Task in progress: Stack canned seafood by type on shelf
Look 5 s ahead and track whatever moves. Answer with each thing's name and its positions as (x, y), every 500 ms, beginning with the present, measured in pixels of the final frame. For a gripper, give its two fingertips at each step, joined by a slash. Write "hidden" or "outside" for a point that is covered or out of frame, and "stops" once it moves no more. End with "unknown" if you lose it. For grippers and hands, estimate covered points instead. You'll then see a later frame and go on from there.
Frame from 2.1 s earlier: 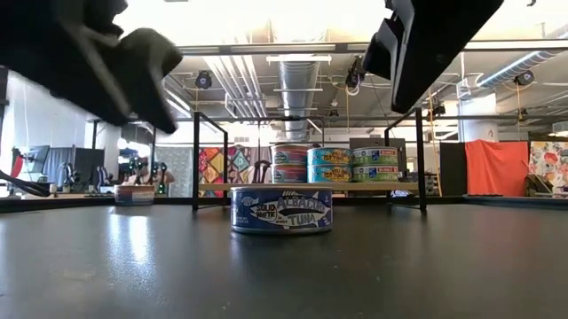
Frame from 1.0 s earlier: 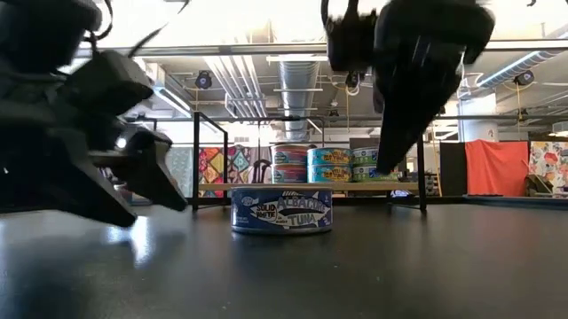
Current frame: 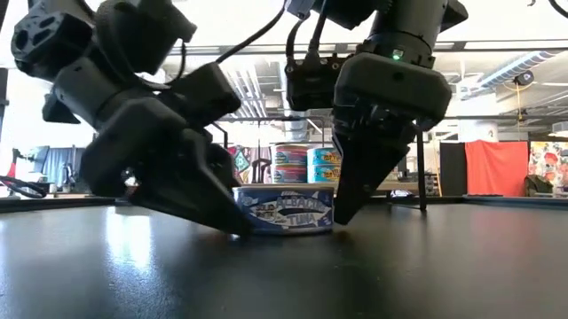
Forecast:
blue albacore tuna can: (283, 210) (294, 210) (287, 197) (264, 164) (250, 139) (252, 133) (267, 153) (276, 167) (279, 170) (283, 173) (288, 174)
left gripper: (248, 233)/(264, 221) (285, 233)/(297, 221) (283, 217)/(291, 207) (265, 175)/(264, 174) (264, 149)/(247, 151) (285, 149)/(244, 148) (292, 165)/(251, 164) (294, 175)/(254, 173) (286, 169)/(248, 167) (278, 163)/(242, 162) (251, 151)/(217, 148)
right gripper: (341, 223)/(339, 218) (351, 230)/(348, 223) (348, 210)/(345, 204) (336, 160)/(334, 154) (316, 119)/(314, 114) (289, 102)/(286, 98) (282, 132)/(279, 129) (278, 160)/(276, 157) (282, 162)/(279, 159) (286, 164)/(283, 162) (289, 164)/(287, 162)

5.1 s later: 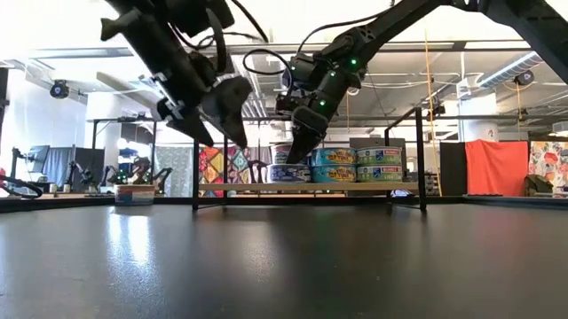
teal skipjack tuna can: hidden hidden hidden hidden hidden (535, 214) (480, 212) (443, 212) stops
left gripper: (245, 148)/(211, 145) (237, 134)/(206, 138) (170, 158)/(143, 160) (106, 175)/(69, 201) (83, 189)/(33, 218) (95, 183)/(33, 209) (66, 190)/(11, 215) (71, 194)/(0, 207) (102, 187)/(6, 181) (126, 183)/(29, 171) (163, 176)/(94, 178)
right gripper: (290, 164)/(288, 162) (288, 140)/(286, 137) (386, 105)/(381, 103) (493, 78)/(488, 75) outside (525, 180)/(522, 174) (459, 139)/(456, 134) (492, 126)/(486, 121) (556, 136)/(552, 130) (559, 127)/(552, 123) (548, 146)/(525, 144)

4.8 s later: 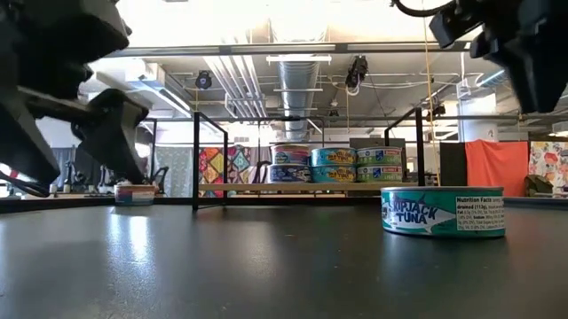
teal skipjack tuna can: (443, 212) (443, 212) (421, 212) (395, 211) (391, 211) (395, 210) (399, 210) (372, 194) (296, 156) (247, 137) (236, 147)
left gripper: (141, 183)/(53, 180) (196, 166)/(154, 175) (299, 196)/(305, 208) (334, 201)/(336, 224) (349, 197)/(348, 218) (367, 201)/(372, 217) (386, 206)/(397, 220) (375, 196)/(376, 206) (320, 160)/(285, 168) (280, 141)/(226, 148) (265, 149)/(216, 156)
right gripper: (546, 113)/(527, 113) (550, 196)/(522, 191) (502, 225)/(470, 206) (479, 222)/(448, 206) (465, 220)/(438, 206) (463, 219)/(436, 206) (464, 219)/(436, 206) (442, 194)/(419, 182) (387, 130)/(375, 123) (334, 101)/(330, 97) (285, 123)/(281, 119)

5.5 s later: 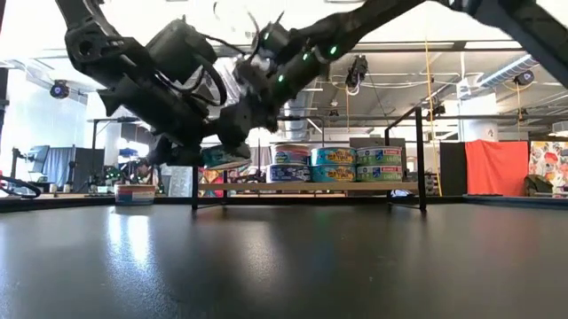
teal skipjack tuna can: (225, 157) (229, 163) (232, 169) (233, 171) (231, 171) (231, 172) (232, 173) (231, 173) (230, 172) stops
left gripper: (249, 157)/(205, 164) (253, 163)/(208, 171) (256, 169)/(211, 177) (257, 173)/(211, 177) (253, 178)/(208, 171) (254, 180)/(209, 177) (255, 180)/(210, 178) (254, 180)/(209, 178) (252, 179)/(207, 177) (251, 178)/(205, 176) (252, 174)/(207, 173)
right gripper: (236, 144)/(233, 142) (236, 154)/(233, 151) (235, 162)/(232, 159) (234, 163)/(232, 160) (234, 162)/(232, 160) (236, 165)/(233, 162) (238, 166)/(235, 163) (237, 166)/(235, 163) (237, 165)/(234, 162) (235, 163)/(233, 161) (239, 159)/(236, 156)

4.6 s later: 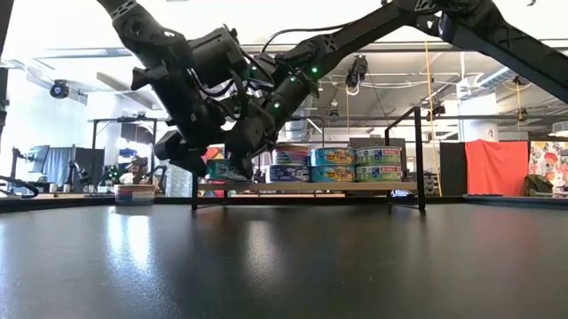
left gripper: (250, 177)/(205, 175) (252, 174)/(208, 172) (257, 168)/(214, 169) (257, 171)/(213, 172) (254, 178)/(209, 178) stops

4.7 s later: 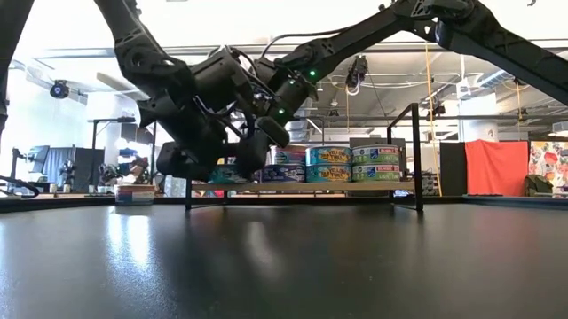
teal skipjack tuna can: (231, 174) (233, 174) (234, 174) (234, 174) (235, 174) (235, 174) (238, 175) stops
left gripper: (249, 178)/(209, 179) (251, 179)/(207, 180) (253, 181)/(206, 181) (253, 181)/(210, 177) (241, 195)/(206, 182) (241, 156)/(202, 149) (234, 131)/(198, 128) (229, 112)/(193, 111) (209, 103)/(174, 104) (176, 95)/(137, 101) (167, 100)/(127, 111)
right gripper: (237, 166)/(234, 163) (239, 165)/(236, 163) (240, 165)/(238, 162) (243, 164)/(240, 162) (245, 165)/(242, 162) (241, 166)/(239, 163) (244, 168)/(241, 165) (245, 165)/(243, 163) (277, 151)/(274, 149) (293, 145)/(289, 142) (288, 113)/(284, 111)

